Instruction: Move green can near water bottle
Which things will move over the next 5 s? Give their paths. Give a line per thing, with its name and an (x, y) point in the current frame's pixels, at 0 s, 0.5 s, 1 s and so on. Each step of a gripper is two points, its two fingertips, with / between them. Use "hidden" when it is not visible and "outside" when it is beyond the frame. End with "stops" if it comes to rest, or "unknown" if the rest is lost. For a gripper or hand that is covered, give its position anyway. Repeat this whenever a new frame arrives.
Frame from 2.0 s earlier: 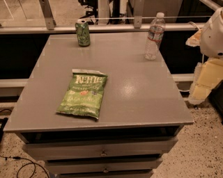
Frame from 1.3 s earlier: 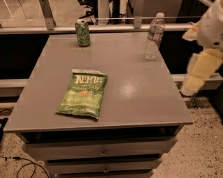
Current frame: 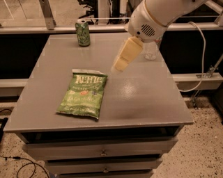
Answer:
robot gripper: (115, 71)/(126, 28) (109, 68)/(122, 28) (99, 63)/(114, 28) (85, 55)/(106, 26) (76, 47)/(100, 23) (74, 46)/(99, 23) (72, 45)/(98, 23) (71, 44)/(97, 23) (70, 43)/(95, 24) (69, 41)/(93, 23) (71, 37)/(86, 25)

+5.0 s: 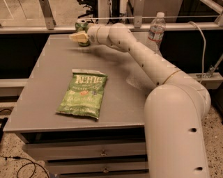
green can: (83, 33) (84, 32) (87, 30) (95, 32) (107, 36) (110, 37) (124, 36) (142, 37) (150, 42) (157, 45) (160, 46)
robot gripper: (71, 37)/(86, 25) (77, 33)/(86, 27) (80, 32)/(89, 26) (87, 33)/(98, 27) (99, 38)/(110, 30) (102, 39)/(114, 31) (115, 39)/(128, 30) (132, 40)/(145, 31) (141, 45)/(154, 35) (147, 48)/(161, 39) (151, 49)/(163, 40)

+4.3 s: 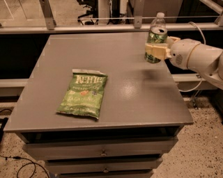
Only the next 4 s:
green can: (156, 45) (159, 46) (161, 47) (164, 50) (162, 54) stops
robot gripper: (146, 48)/(160, 38) (149, 49)/(162, 39) (153, 50)/(165, 41) (155, 52)/(167, 43) (153, 56)/(167, 46) (149, 62)/(176, 46) (147, 64)/(179, 46) (160, 58)/(194, 39) (179, 52)/(211, 33)

